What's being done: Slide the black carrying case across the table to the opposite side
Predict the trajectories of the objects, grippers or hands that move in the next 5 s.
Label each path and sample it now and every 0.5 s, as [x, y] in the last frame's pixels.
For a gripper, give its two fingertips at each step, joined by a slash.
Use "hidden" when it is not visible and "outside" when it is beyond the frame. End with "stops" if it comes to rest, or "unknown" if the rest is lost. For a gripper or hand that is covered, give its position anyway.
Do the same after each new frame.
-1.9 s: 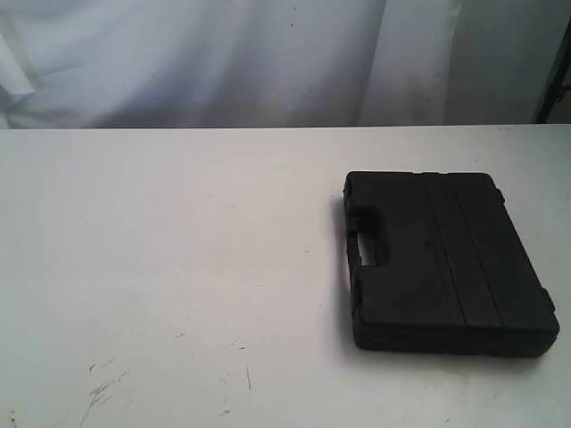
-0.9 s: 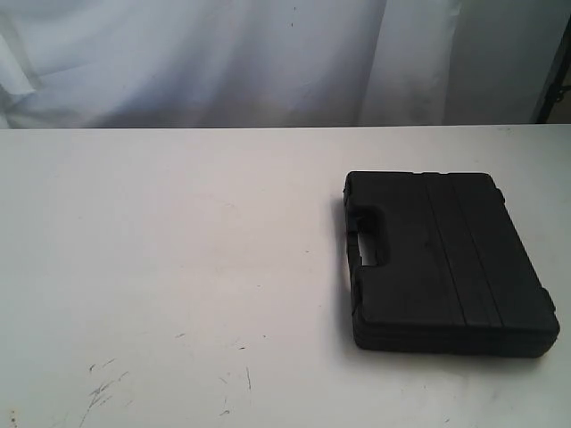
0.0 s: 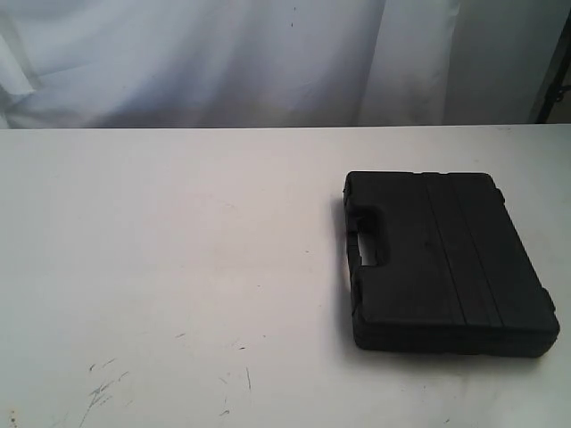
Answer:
black carrying case: [445, 259] [445, 259] [445, 259] [445, 259] [445, 259] [445, 259] [436, 258] [390, 255] [348, 253] [320, 251] [302, 250]
robot's right gripper: outside [549, 236]/[549, 236] [475, 186]/[475, 186] [383, 199]/[383, 199] [351, 216]/[362, 217] [338, 240]/[364, 242] [346, 252]/[358, 253] [307, 252]/[319, 253] [254, 248]/[266, 249] [234, 243]/[245, 245] [211, 241]/[223, 244]

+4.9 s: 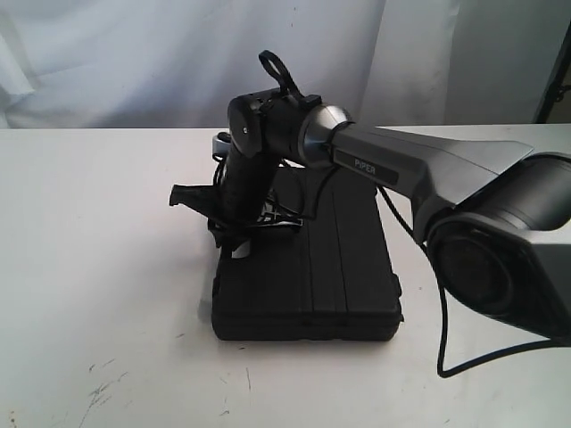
black carrying case: [305, 251] [287, 249] [284, 249] [281, 249] stops
robot's right gripper: [219, 242]/[230, 244] [202, 239]/[214, 242] [197, 235]/[209, 239] [188, 227]/[211, 235] [213, 164]/[218, 165] [251, 115]/[251, 115] [332, 109]/[332, 109] [426, 86]/[426, 86] outside outside outside

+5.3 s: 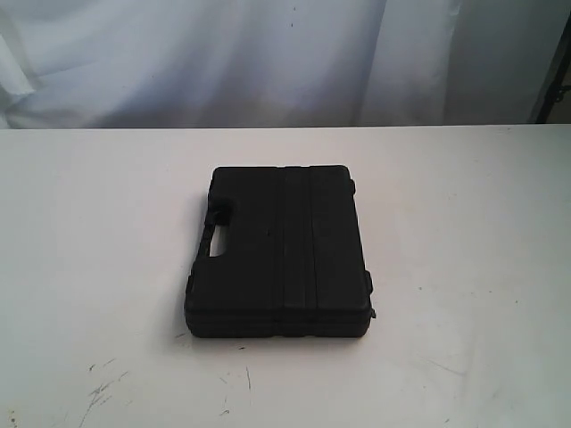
robot's left gripper: outside outside outside outside outside outside outside outside [43, 188]/[43, 188] [125, 189]/[125, 189] [170, 203]/[184, 203]

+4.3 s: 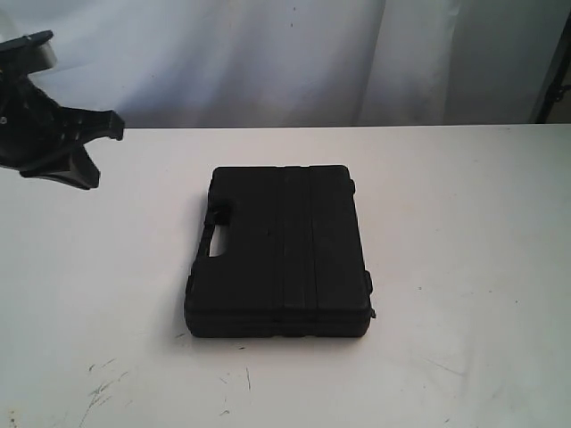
black carrying case: [279, 249] [279, 249] [279, 249] [279, 249] [279, 249] [261, 251] [229, 254] [198, 257] [164, 259] [131, 262] [120, 259]
robot's left gripper: [93, 183]/[93, 183] [161, 200]/[164, 200] [173, 217]/[204, 214] [177, 234]/[213, 231] [183, 248]/[219, 245] [189, 252]/[221, 249] [195, 256]/[205, 256] [131, 263]/[142, 263] [93, 260]/[104, 261] [62, 262]/[73, 264] [46, 258]/[57, 259]

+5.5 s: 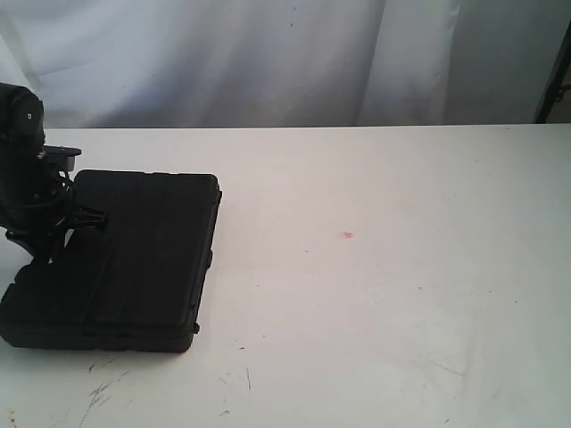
robot's left gripper: [47, 258]/[58, 259] [41, 258]/[68, 260] [21, 223]/[66, 223] [15, 134]/[15, 134] outside outside outside outside outside stops

